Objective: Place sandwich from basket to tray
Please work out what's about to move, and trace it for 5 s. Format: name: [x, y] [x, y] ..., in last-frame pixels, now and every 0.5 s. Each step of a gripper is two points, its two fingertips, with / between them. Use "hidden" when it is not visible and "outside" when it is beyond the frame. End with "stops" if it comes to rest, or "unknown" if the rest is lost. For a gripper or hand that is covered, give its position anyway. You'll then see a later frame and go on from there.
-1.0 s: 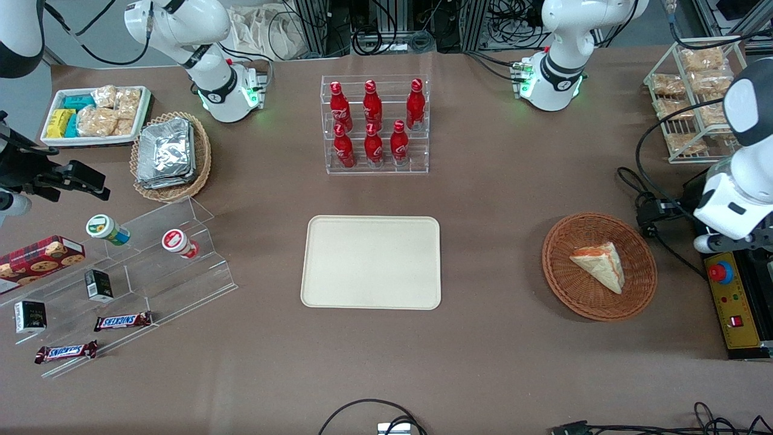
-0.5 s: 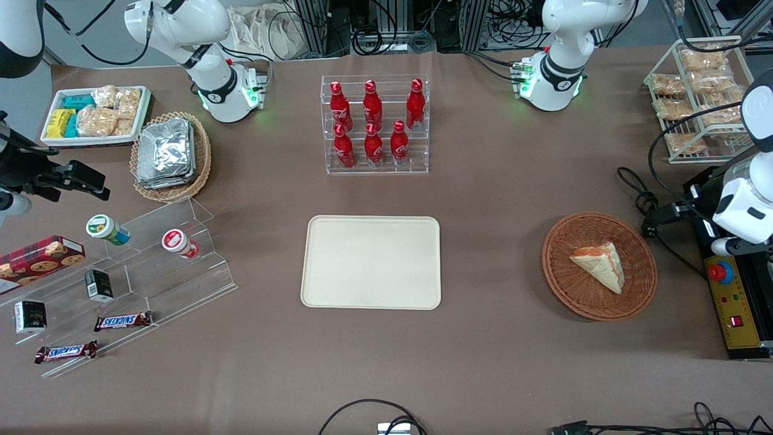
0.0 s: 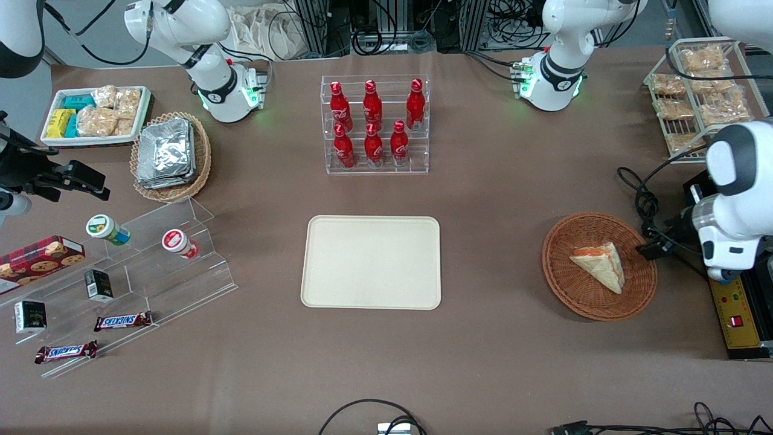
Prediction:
triangular sandwich: [601, 263] [601, 263] [601, 263] [601, 263] [606, 263] [591, 261] [530, 256] hidden hidden [417, 265] [417, 265]
right gripper: [638, 247]/[645, 259] [620, 259]/[628, 270] [607, 262]/[616, 273] [598, 260]/[606, 272] [607, 256]/[618, 272] [589, 252]/[600, 269] [502, 244]/[514, 258] [424, 264]/[439, 266] [410, 266]/[425, 266] [411, 262]/[430, 264] [469, 247]/[487, 251]

